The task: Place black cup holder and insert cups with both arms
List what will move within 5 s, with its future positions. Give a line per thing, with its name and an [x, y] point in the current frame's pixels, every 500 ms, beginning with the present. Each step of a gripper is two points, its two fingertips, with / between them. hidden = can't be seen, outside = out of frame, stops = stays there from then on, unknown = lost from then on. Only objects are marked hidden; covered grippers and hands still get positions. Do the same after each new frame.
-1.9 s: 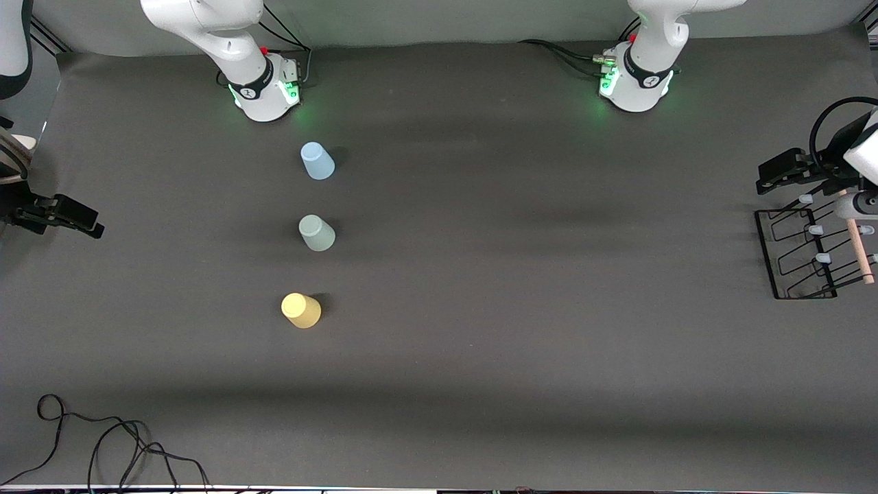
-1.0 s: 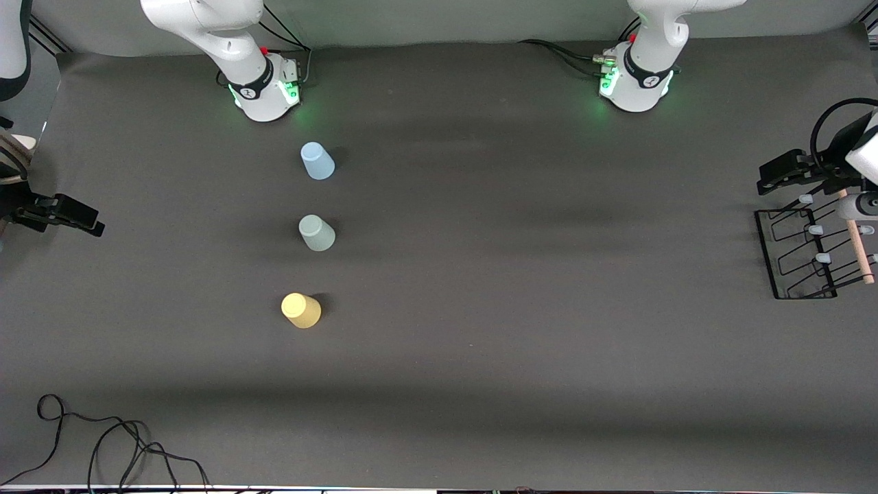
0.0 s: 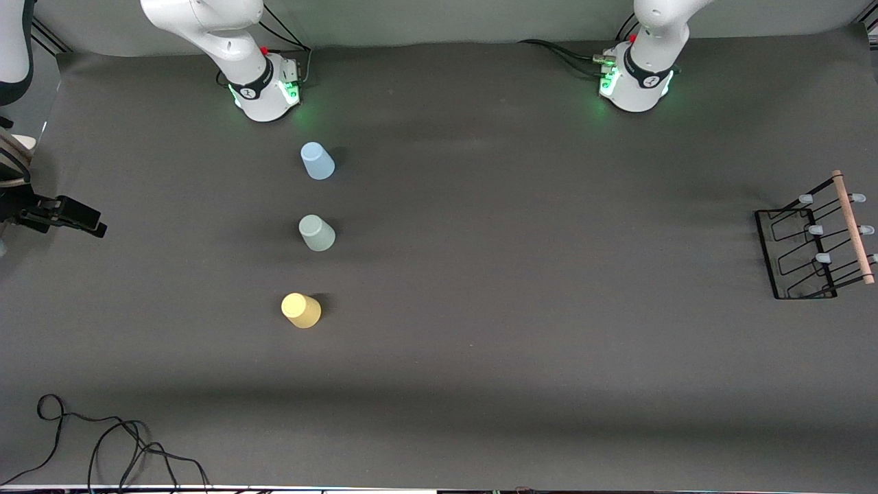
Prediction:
black wire cup holder with wooden handle: [815, 243] [815, 243] [815, 243] [815, 243] [815, 243] [818, 243] [849, 243] [837, 251] [670, 258] [554, 250] [487, 242]
robot's left gripper: outside outside [857, 206]/outside [837, 216]/outside [834, 222]/[866, 225] [850, 227]/[857, 228] outside [874, 229]/outside [698, 242]/[707, 241] [548, 223]/[556, 222] [474, 209]/[481, 209]

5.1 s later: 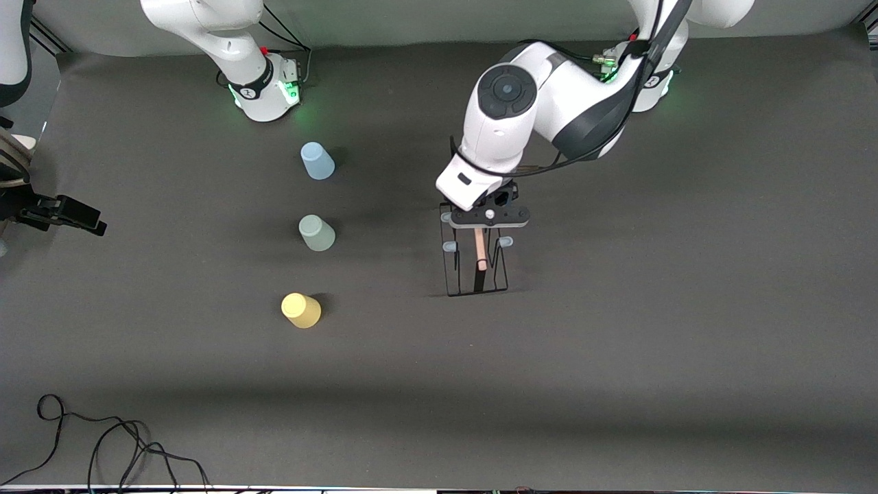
black wire cup holder with wooden handle: [476, 240] [458, 243] [444, 244] stops
robot's left gripper: [470, 212]/[478, 211] [446, 217]/[453, 216] [431, 224]/[438, 223] [430, 225]/[437, 224] [432, 232]/[441, 231] [423, 239]/[457, 236] [513, 217]/[566, 221] [651, 200]/[710, 204] [708, 192]/[767, 193] [734, 198]/[792, 197] [744, 197]/[804, 198]
robot's right gripper: [51, 226]/[102, 231] [49, 226]/[100, 231] [47, 225]/[99, 231] [47, 225]/[99, 231] [48, 225]/[99, 231] [55, 224]/[105, 229] [107, 215]/[153, 223] [200, 213]/[242, 224] [263, 213]/[299, 224] [296, 221]/[328, 229] [300, 226]/[328, 234]

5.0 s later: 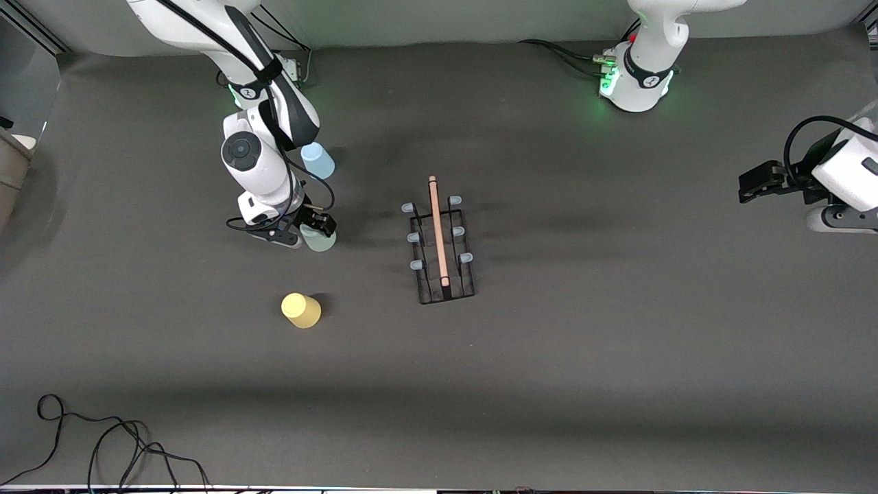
pale green cup: [317, 233] [316, 231] [328, 210] [366, 195] [399, 199] [407, 206] [407, 210] stops
robot's right gripper: [301, 226]/[328, 234] [302, 226]/[324, 232] [311, 195]/[333, 203] [351, 180]/[372, 190] [388, 187]/[409, 200] [392, 193]/[413, 206] [384, 194]/[413, 213] [308, 231]/[345, 244] [260, 281]/[296, 289] [270, 307]/[306, 314] [277, 311]/[311, 319]

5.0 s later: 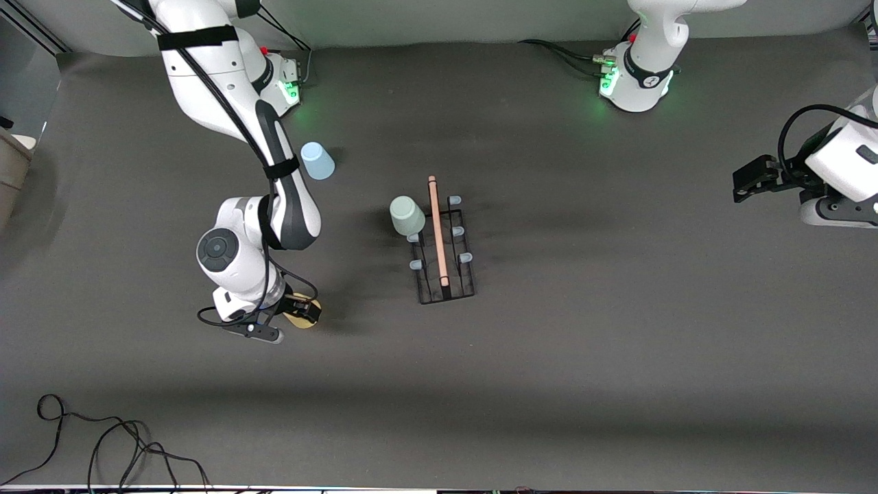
yellow cup: [302, 310] [307, 311] [307, 304] [352, 282] [393, 263] [407, 262] [414, 266] [420, 270] stops
robot's right gripper: [278, 311]/[311, 319] [291, 308]/[318, 314] [292, 302]/[317, 308] [337, 276]/[362, 286] [380, 255]/[404, 268] [393, 254]/[417, 267] [398, 258]/[422, 270] [382, 260]/[415, 276] [271, 252]/[313, 264] [142, 227]/[189, 234] [104, 224]/[156, 231]

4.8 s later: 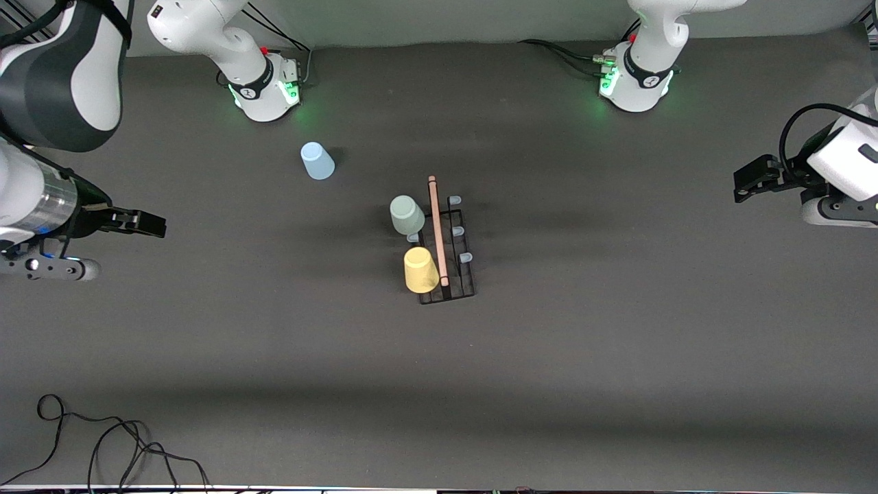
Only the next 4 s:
robot's right gripper: [111, 225]/[161, 231] [98, 224]/[151, 231] [82, 226]/[135, 233] [60, 229]/[110, 235] [56, 217]/[108, 221] [68, 208]/[120, 211] [72, 207]/[124, 210] [66, 212]/[119, 214] [75, 212]/[126, 215]

